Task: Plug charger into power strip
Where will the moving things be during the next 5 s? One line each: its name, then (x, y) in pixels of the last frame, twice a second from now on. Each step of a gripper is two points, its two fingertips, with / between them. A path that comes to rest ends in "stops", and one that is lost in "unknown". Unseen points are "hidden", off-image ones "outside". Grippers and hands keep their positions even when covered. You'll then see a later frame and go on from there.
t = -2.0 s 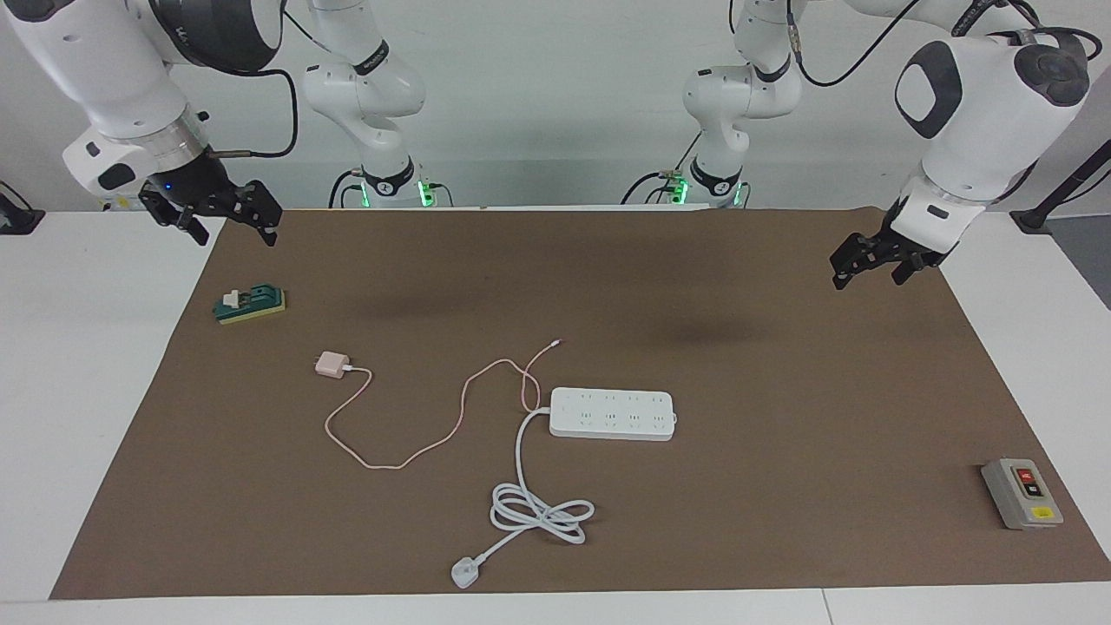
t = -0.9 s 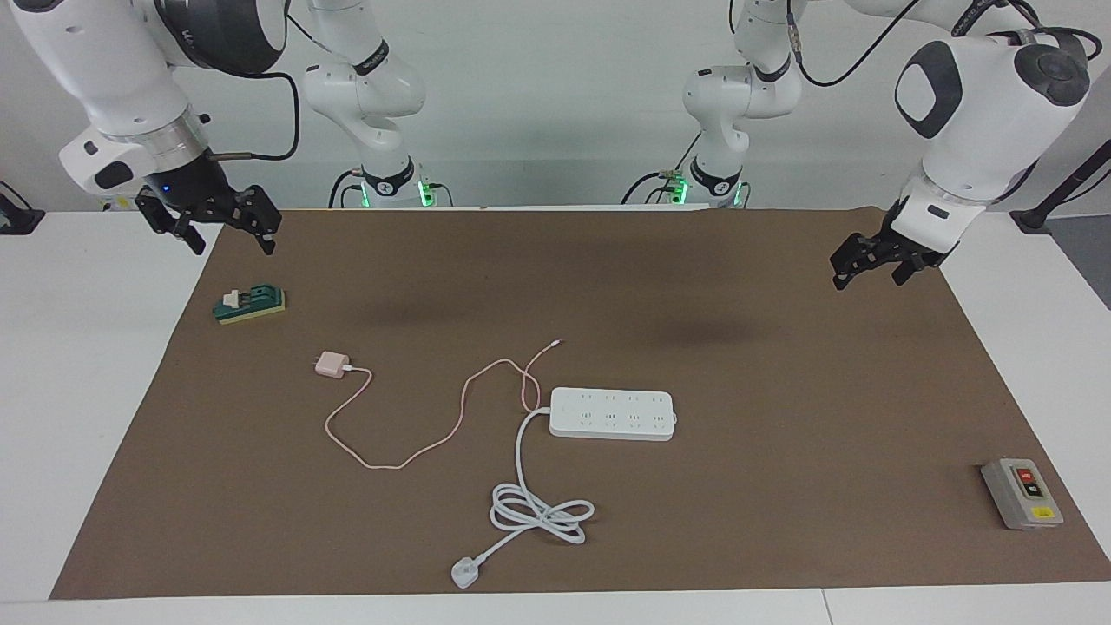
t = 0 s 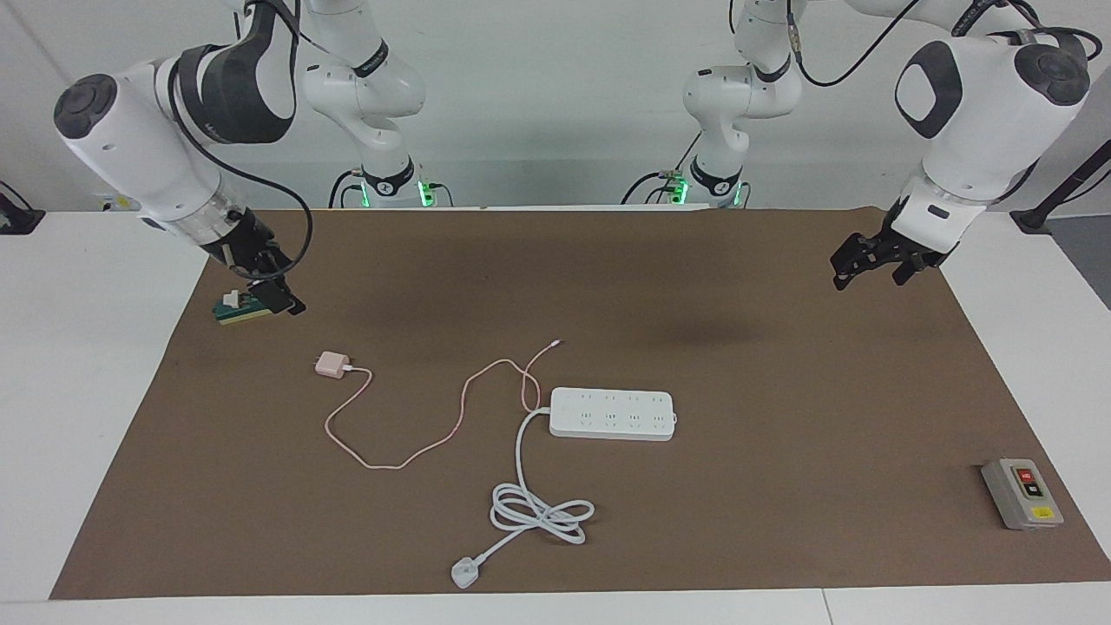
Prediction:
robot's left gripper: (842, 283)/(897, 278) (826, 282)/(875, 280) (819, 276)/(850, 279) (795, 273)/(820, 280) (775, 271)/(794, 280) (757, 275)/(766, 291) (751, 286)/(744, 305) (692, 291)/(685, 320) (687, 245)/(674, 282) (665, 243)/(650, 275) (650, 260)/(640, 289)
robot's right gripper: (287, 269)/(299, 309) (308, 304)/(295, 350) (325, 310)/(315, 355) (317, 320)/(318, 362) (318, 336)/(316, 378) (323, 341)/(316, 384) (332, 343)/(323, 386) (335, 342)/(326, 385) (336, 341)/(328, 383) (335, 344)/(326, 385) (337, 351)/(330, 380)

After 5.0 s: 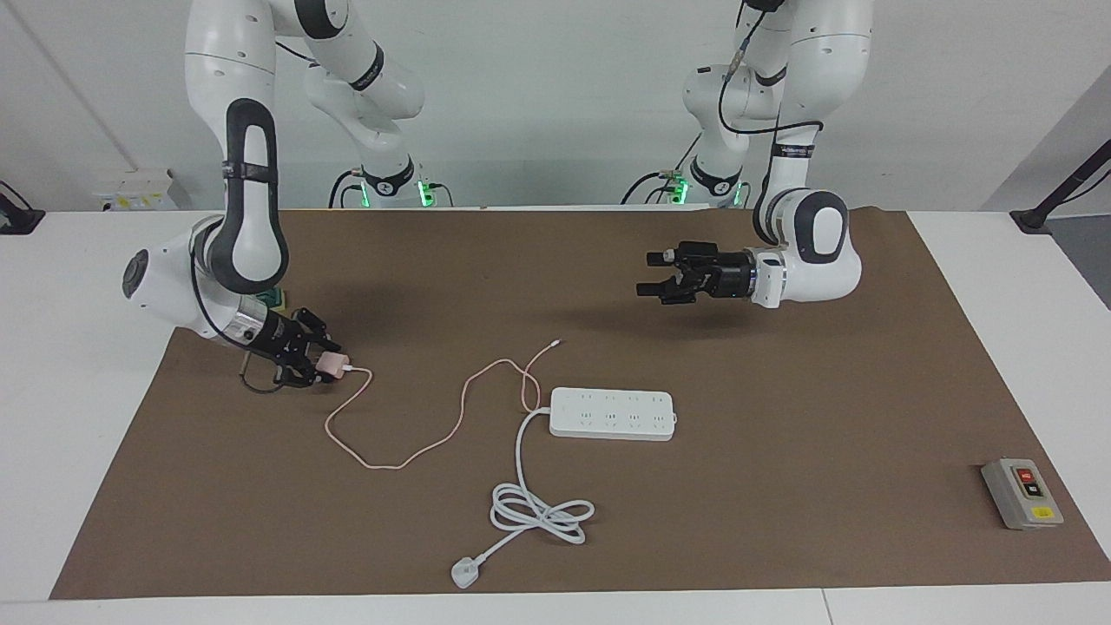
pink charger with cable: (332, 365) (334, 363) (371, 359) (440, 330) (530, 298) (579, 299) (605, 295) (615, 289) (608, 283) stops
robot's left gripper: (651, 261)/(640, 290) (656, 270)/(645, 298) (652, 270)/(641, 298) (651, 273)/(641, 300) (651, 273)/(641, 301) (633, 271)/(623, 299) (618, 272)/(610, 301) stops
robot's right gripper: (337, 351)/(331, 380) (336, 357)/(332, 378) (362, 359)/(358, 382) (447, 321)/(445, 345) (535, 294)/(538, 315) (583, 293)/(585, 313) (603, 293)/(606, 313) (612, 283)/(616, 302) (602, 276)/(608, 296) stops

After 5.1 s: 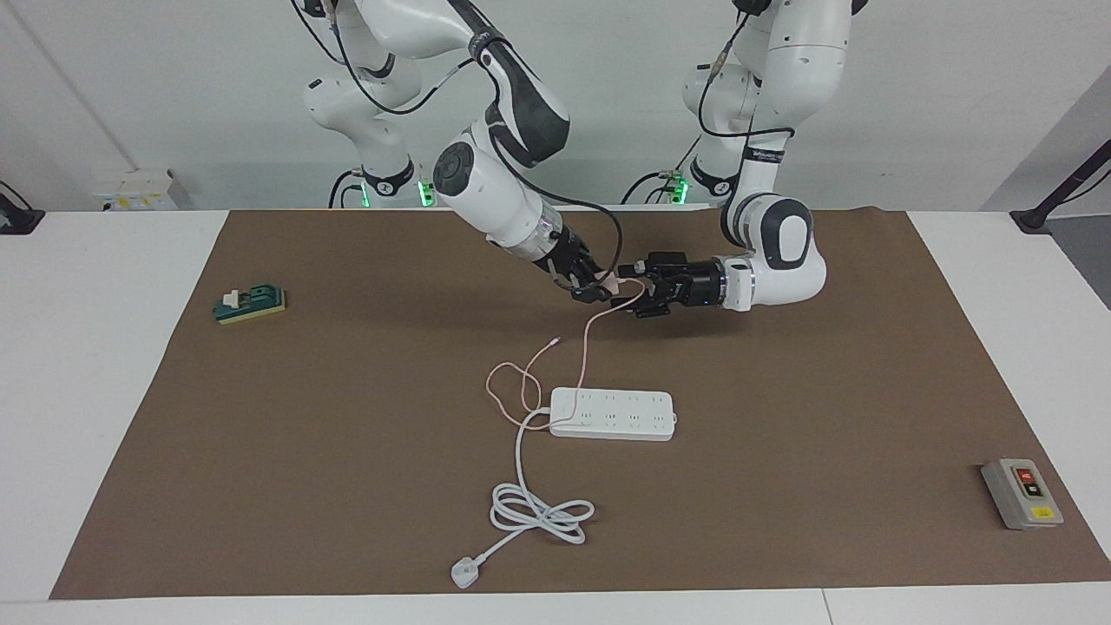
robot's left gripper: (622, 274)/(614, 305) (615, 269)/(609, 306) (616, 273)/(613, 311) (623, 276)/(624, 314) (607, 274)/(610, 312) (607, 274)/(610, 311) (607, 273)/(610, 311) (605, 271)/(609, 309) (605, 271)/(608, 309) (598, 275)/(601, 305) (597, 285)/(598, 299)

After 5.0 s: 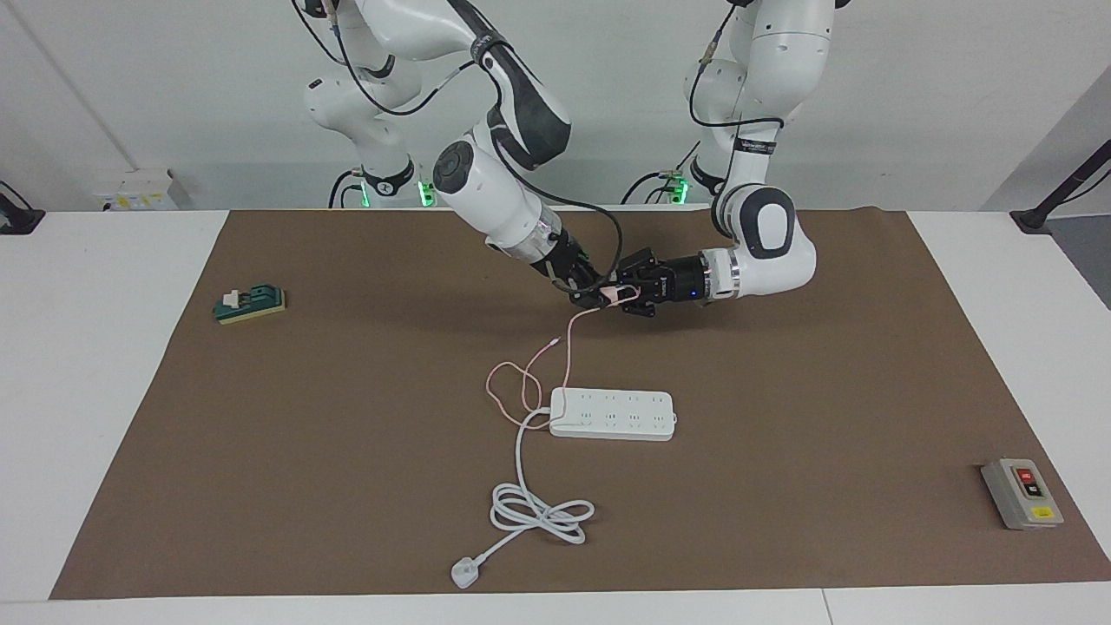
pink charger with cable: (609, 293) (611, 297) (616, 300) (626, 300) (653, 298) (697, 293) (750, 281) (782, 272) (798, 274) (809, 277) (822, 278)
robot's left gripper: (597, 285)/(598, 299) (600, 287)/(601, 300) (608, 291)/(609, 303) (622, 294)/(621, 303) (642, 297)/(641, 305) (689, 290)/(692, 293) (745, 280)/(754, 280) (776, 263)/(789, 261) (794, 272)/(808, 269) (796, 274)/(810, 271) (818, 280)/(831, 276)
robot's right gripper: (600, 285)/(606, 304) (599, 282)/(606, 306) (591, 275)/(603, 312) (558, 287)/(577, 321) (466, 288)/(499, 314) (359, 263)/(398, 282) (280, 243)/(331, 249) (244, 234)/(305, 234) (214, 237)/(277, 234) (209, 233)/(271, 232) (207, 231)/(269, 230)

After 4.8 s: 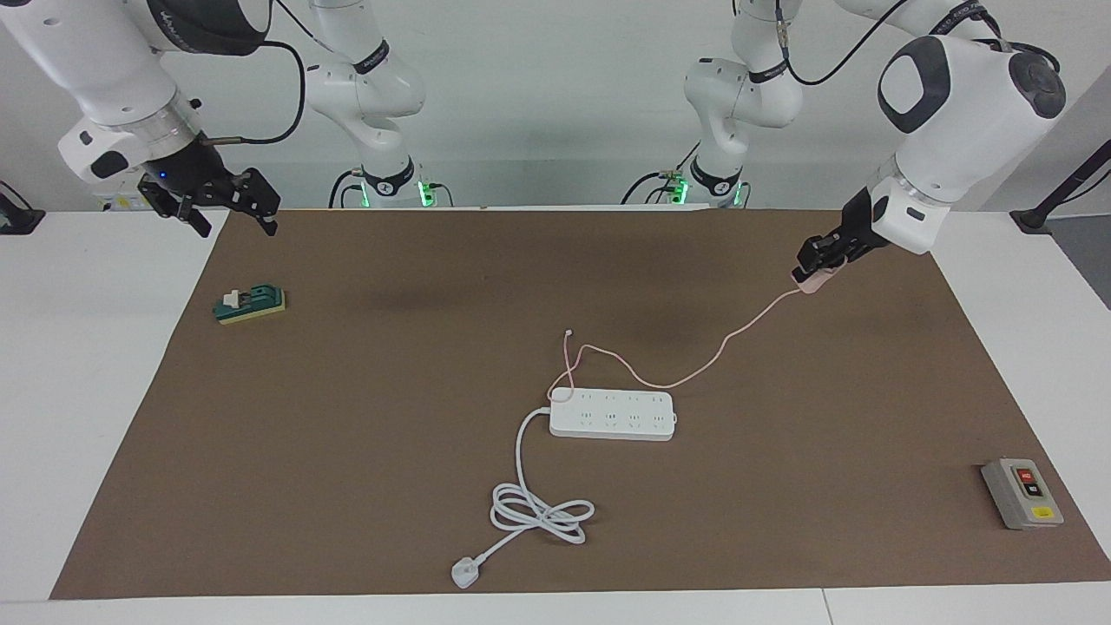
pink charger with cable: (812, 278) (835, 278) (857, 278) (854, 286) (809, 311) (760, 336) (715, 363) (685, 388) (661, 402) (655, 401) (650, 398)
robot's left gripper: (801, 277)/(815, 274) (826, 278)/(836, 271) (853, 285)/(858, 272) (853, 293)/(856, 279) (823, 319)/(822, 303) (759, 350)/(756, 334) (720, 376)/(718, 360) (688, 395)/(686, 378) (662, 415)/(659, 399) (658, 414)/(656, 398) (652, 408)/(650, 393)

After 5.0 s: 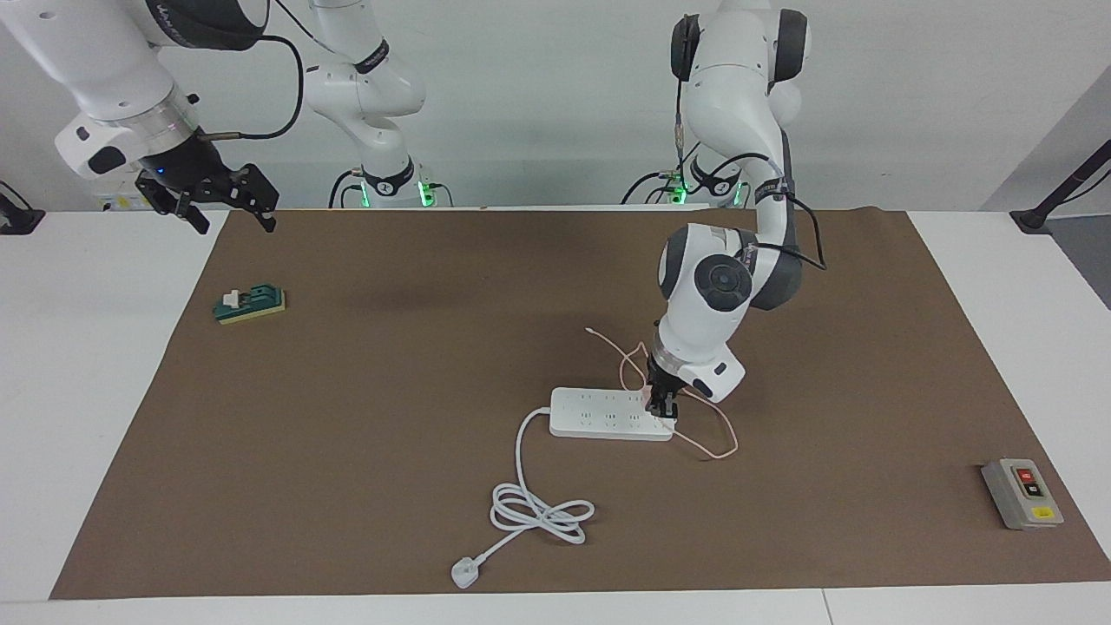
pink charger with cable: (649, 398) (654, 396) (663, 394) (731, 370) (771, 350) (831, 340) (818, 335) (781, 355) (728, 378) (673, 380) (653, 382)
robot's left gripper: (652, 408)/(651, 393) (655, 407)/(653, 391) (667, 405)/(665, 389) (740, 381)/(741, 366) (764, 360)/(772, 346) (883, 329)/(895, 320) (815, 342)/(822, 330) (787, 364)/(785, 348) (735, 392)/(729, 375) (671, 392)/(669, 376) (655, 395)/(653, 380)

